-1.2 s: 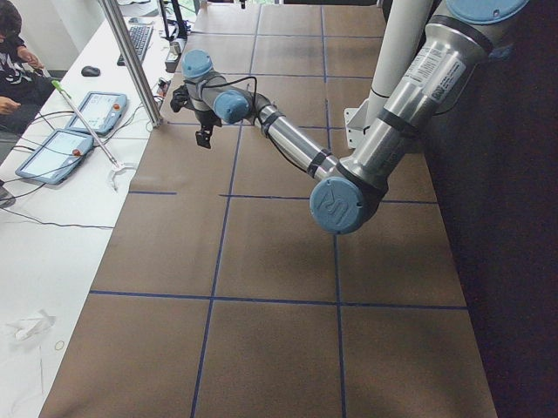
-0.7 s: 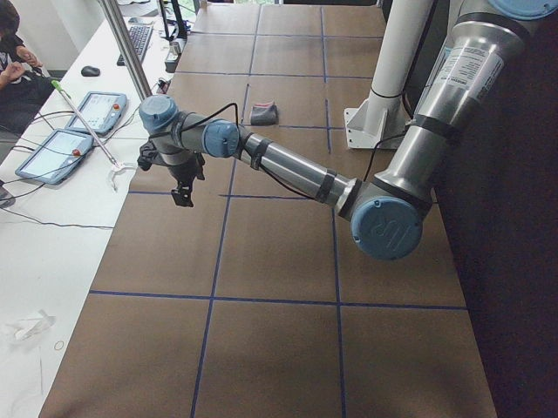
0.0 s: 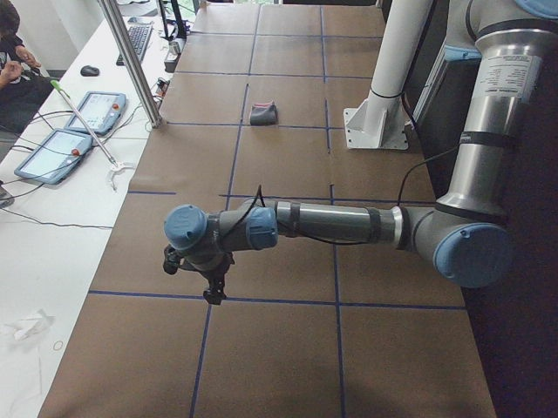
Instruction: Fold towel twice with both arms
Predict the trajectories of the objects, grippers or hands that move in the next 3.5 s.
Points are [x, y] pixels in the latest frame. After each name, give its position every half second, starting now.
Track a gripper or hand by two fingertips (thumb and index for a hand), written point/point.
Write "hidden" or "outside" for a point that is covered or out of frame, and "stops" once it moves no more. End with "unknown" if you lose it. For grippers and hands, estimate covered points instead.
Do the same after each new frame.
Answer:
human hand on the right: [31, 63]/[38, 67] [28, 61]/[37, 66] [26, 60]/[34, 65] [22, 59]/[29, 65] [19, 57]/[24, 64] [16, 56]/[20, 63] stops
robot's left gripper: [222, 293]/[230, 261] [240, 319]/[247, 286] [261, 340]/[266, 305] [258, 331]/[264, 298] [257, 321]/[261, 289] [255, 313]/[260, 281] stops
robot's right gripper: outside [261, 1]/outside [266, 1]/outside stops

